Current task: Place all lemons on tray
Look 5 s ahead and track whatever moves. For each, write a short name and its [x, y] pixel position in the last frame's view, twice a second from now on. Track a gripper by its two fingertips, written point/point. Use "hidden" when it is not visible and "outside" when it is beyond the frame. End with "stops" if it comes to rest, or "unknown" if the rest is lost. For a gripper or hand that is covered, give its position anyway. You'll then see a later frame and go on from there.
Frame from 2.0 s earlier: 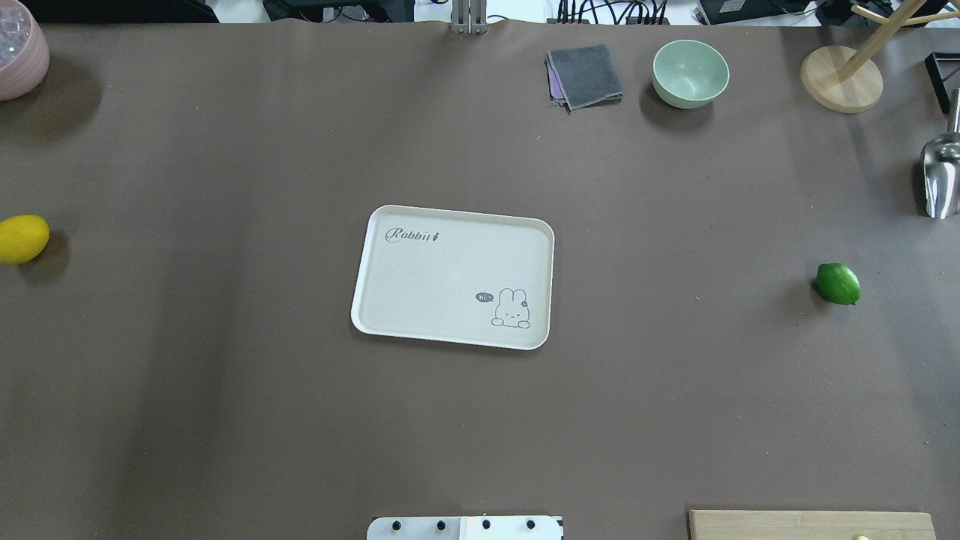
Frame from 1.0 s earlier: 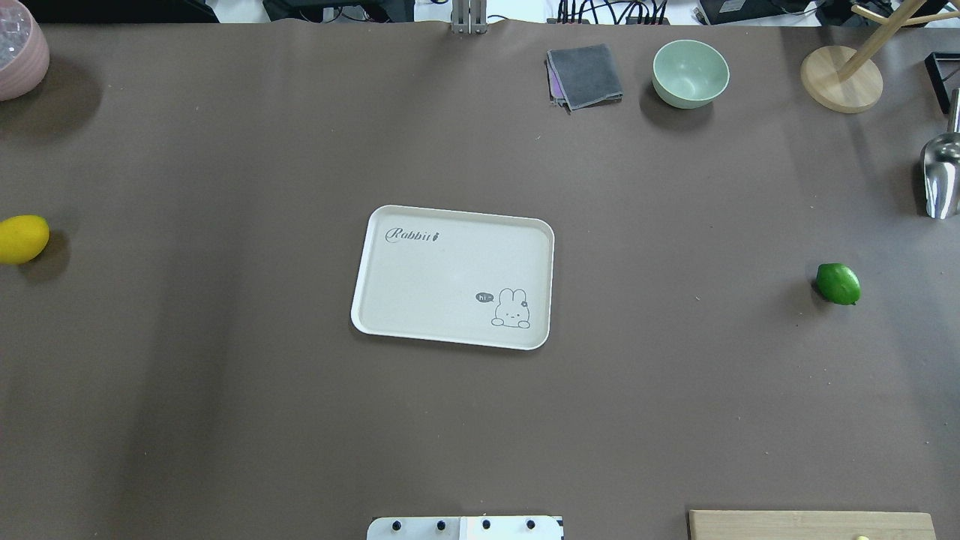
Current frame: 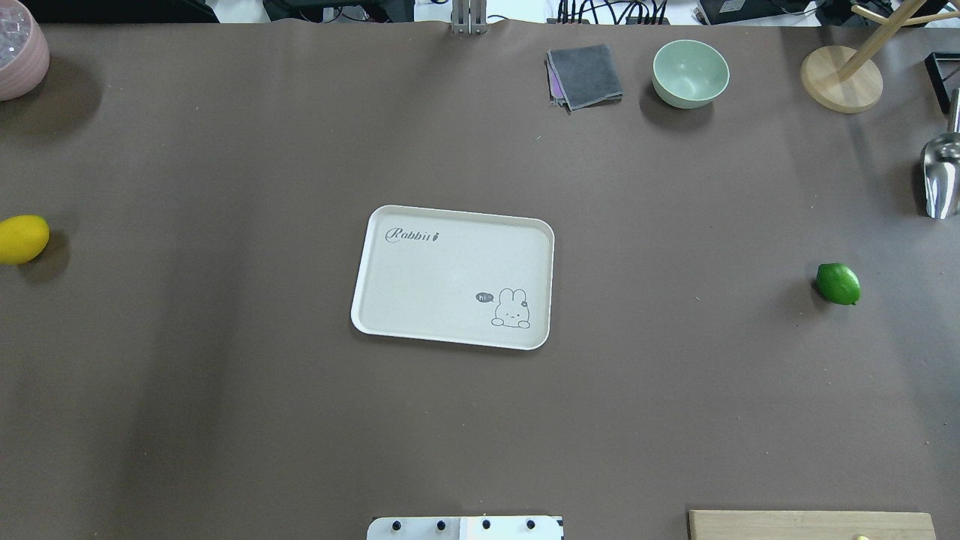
yellow lemon: [21, 239] [21, 239] [21, 239] [21, 239] [21, 239] [21, 239] [21, 239] [20, 235] [32, 220] [91, 190] [172, 176]
robot's left gripper: outside outside outside outside outside/[1, 235] outside/[22, 243] outside/[25, 256] outside/[30, 261] [0, 225]/[31, 237] [63, 189]/[95, 191] [173, 192]/[205, 190]
robot's right gripper: outside outside outside outside outside outside outside outside outside [893, 208]/[934, 189] [829, 242]/[868, 217]

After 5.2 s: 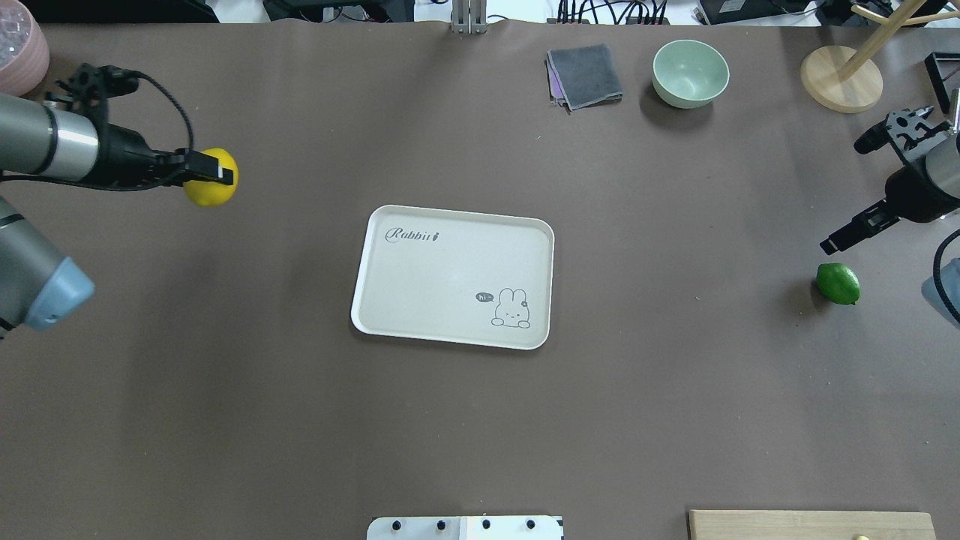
yellow lemon: [210, 177] [290, 197] [327, 212] [350, 225] [374, 240] [399, 261] [408, 265] [417, 269] [421, 269] [465, 264] [460, 265]
green lime: [837, 283] [837, 283] [820, 274] [800, 262] [759, 249] [664, 234] [603, 243] [543, 253] [504, 243] [611, 205] [579, 249]
robot's left gripper: [217, 194]/[250, 190] [288, 214]/[322, 210] [316, 221]/[351, 218] [327, 227]/[362, 224] [361, 256]/[396, 252] [381, 272]/[419, 269] [356, 241]/[406, 237] [312, 208]/[362, 203] [218, 192]/[268, 187] outside outside
robot's right gripper: [824, 252]/[863, 228] [824, 275]/[861, 252] [811, 287]/[849, 267] [800, 279]/[821, 266] [737, 240]/[761, 231] [644, 227]/[671, 222] [556, 250]/[584, 245] [493, 276]/[523, 271] [482, 234]/[514, 232] [599, 173]/[634, 179] [556, 238]/[589, 238]

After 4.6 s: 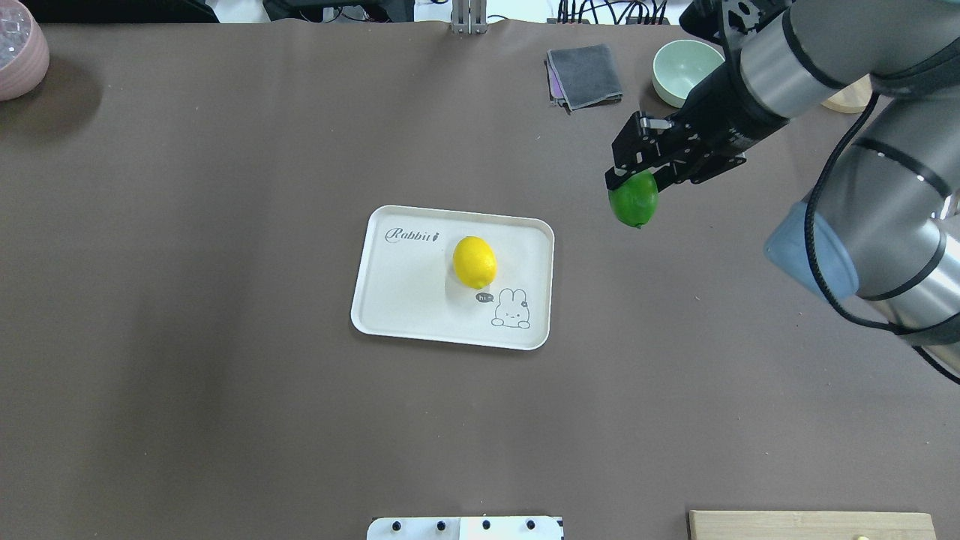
yellow lemon: [475, 262] [457, 266] [444, 270] [442, 273] stops
green lime: [634, 198] [570, 257] [538, 283] [515, 297] stops
robot's right gripper: [604, 184]/[638, 190] [546, 249]/[579, 248] [514, 286]/[546, 283] [489, 288]/[524, 287] [486, 222]/[540, 226] [565, 150]/[619, 151] [779, 143]/[828, 138] [951, 212]/outside outside outside outside

